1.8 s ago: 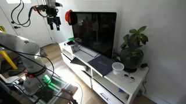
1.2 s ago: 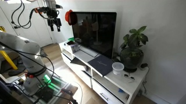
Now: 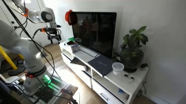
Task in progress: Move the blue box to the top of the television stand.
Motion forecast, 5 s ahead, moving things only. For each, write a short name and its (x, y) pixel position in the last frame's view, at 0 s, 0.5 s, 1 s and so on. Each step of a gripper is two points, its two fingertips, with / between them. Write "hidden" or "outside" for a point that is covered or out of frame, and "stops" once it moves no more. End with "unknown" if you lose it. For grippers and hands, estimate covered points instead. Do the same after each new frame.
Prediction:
gripper: (59, 44)/(53, 44) (62, 46)/(56, 46) (65, 53)/(60, 52) (69, 58)/(64, 57) (69, 58)/(64, 57) (72, 60)/(67, 59) (72, 61)/(67, 60) (73, 62)/(70, 62) (73, 63)/(71, 63) (72, 63)/(72, 63) (71, 63)/(71, 63)

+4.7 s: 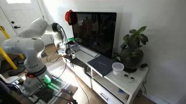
open blue shoe box: (81, 64) (77, 65) (73, 66) (68, 67) (64, 64) (64, 59) (68, 54) (74, 53) (78, 55) (80, 56) (81, 56)
gripper: (72, 63)/(72, 63) (69, 64)/(69, 64) (64, 64)/(63, 64) (58, 63)/(58, 63) (52, 60)/(52, 60) (51, 55)/(51, 55) (56, 50)/(56, 50) (62, 50)/(62, 50) (66, 52)/(66, 52) (68, 54)/(68, 54) (70, 54)/(70, 54)

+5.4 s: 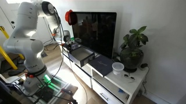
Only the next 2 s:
gripper: (71, 53)/(71, 53) (72, 53)/(71, 53) (73, 52)/(70, 51) (74, 44)/(69, 45) (75, 41)/(72, 41)

